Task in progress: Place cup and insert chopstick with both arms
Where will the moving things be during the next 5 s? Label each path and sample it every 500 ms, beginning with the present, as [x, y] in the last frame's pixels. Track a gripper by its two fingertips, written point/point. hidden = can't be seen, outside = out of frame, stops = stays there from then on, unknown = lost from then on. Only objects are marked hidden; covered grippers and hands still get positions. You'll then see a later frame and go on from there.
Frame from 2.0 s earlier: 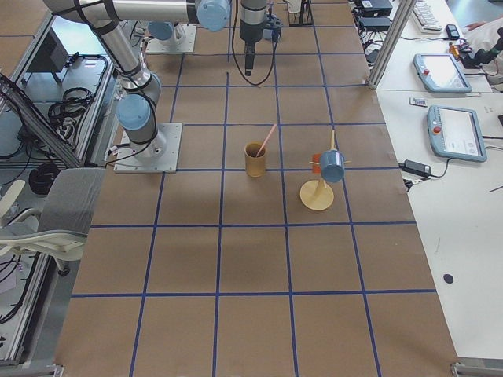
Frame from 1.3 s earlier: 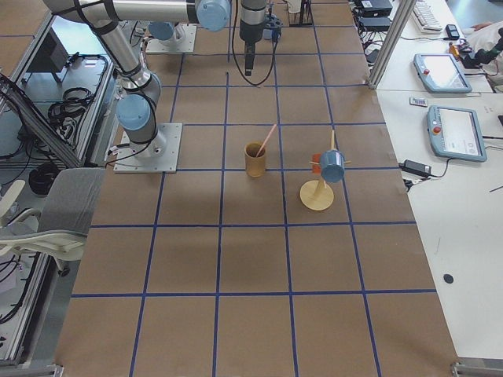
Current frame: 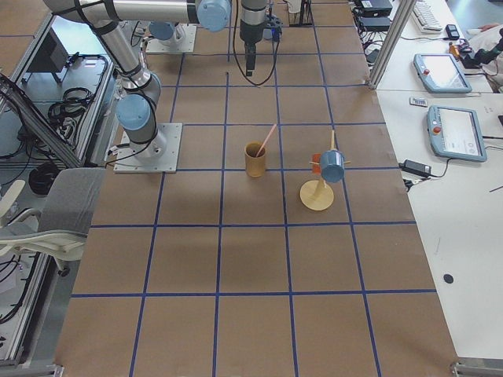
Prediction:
left gripper: [249, 76]/[249, 70] [249, 76]/[249, 70] [250, 76]/[249, 70] [252, 78]/[250, 71] [259, 91]/[253, 84] [267, 106]/[257, 99] [274, 121]/[262, 114] [280, 134]/[266, 127] [279, 135]/[267, 129] [278, 136]/[268, 130] [275, 136]/[267, 132]
right gripper: [270, 25]/[270, 20] [270, 25]/[270, 20] [270, 25]/[270, 20] [270, 25]/[270, 20] [270, 25]/[270, 20] [270, 25]/[270, 20] [270, 23]/[270, 19] [272, 23]/[271, 19] [281, 39]/[278, 35] [289, 54]/[285, 50] [294, 55]/[289, 50]

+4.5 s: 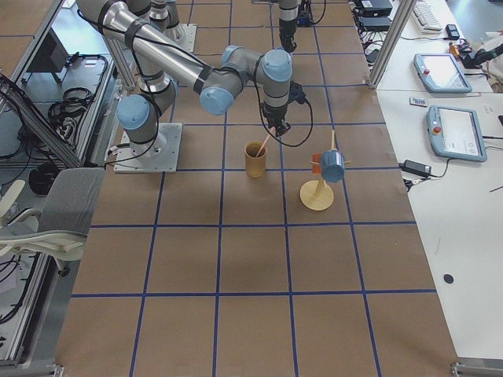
pink chopstick: [263, 146] [262, 147] [261, 147] [261, 148] [259, 148] [258, 148] [261, 144] [265, 139] [269, 115] [285, 85] [300, 56]
left gripper: [278, 136]/[268, 130] [275, 136]/[267, 131] [272, 135]/[267, 133] [269, 135]/[266, 134] [268, 135]/[265, 134] [267, 136]/[264, 134] [272, 130]/[269, 128] [277, 122]/[275, 120] [280, 97]/[278, 96] [294, 68]/[292, 66] [308, 38]/[306, 37]
right gripper: [289, 53]/[285, 50] [294, 55]/[289, 50] [299, 56]/[292, 49] [303, 57]/[295, 49] outside outside outside outside outside outside outside

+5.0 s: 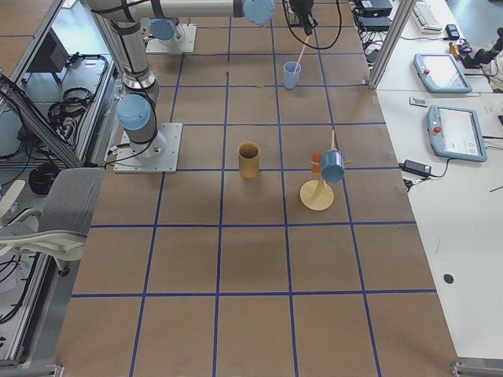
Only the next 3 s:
pink chopstick: [302, 53] [305, 50] [303, 46] [298, 48] [297, 53] [298, 59] [299, 65]
left gripper: [310, 35]/[307, 34] [312, 31]/[310, 29] [310, 28]/[308, 26] [305, 31]/[304, 29] [301, 38]/[299, 35] [295, 47]/[295, 43] [290, 56]/[290, 51]

